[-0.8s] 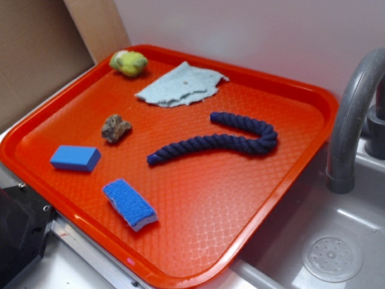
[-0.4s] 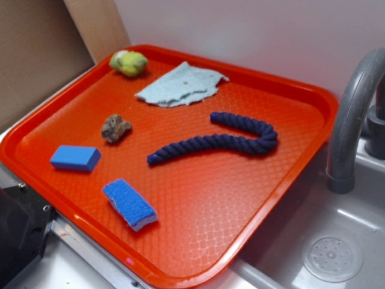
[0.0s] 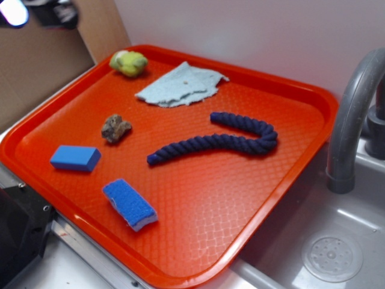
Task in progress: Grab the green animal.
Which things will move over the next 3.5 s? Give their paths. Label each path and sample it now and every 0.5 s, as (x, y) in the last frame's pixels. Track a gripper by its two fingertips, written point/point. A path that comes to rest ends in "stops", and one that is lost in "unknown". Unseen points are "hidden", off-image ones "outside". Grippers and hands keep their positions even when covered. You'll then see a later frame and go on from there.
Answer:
green plush animal: (129, 63) (129, 63) (129, 63) (129, 63) (129, 63) (127, 62) (106, 59) (96, 38)
black robot gripper: (14, 27)/(58, 28) (60, 39)/(110, 32) (89, 54)/(138, 44) (97, 64)/(141, 54) (107, 73)/(144, 64) (115, 79)/(142, 74) (92, 77)/(118, 79) (68, 49)/(94, 59)

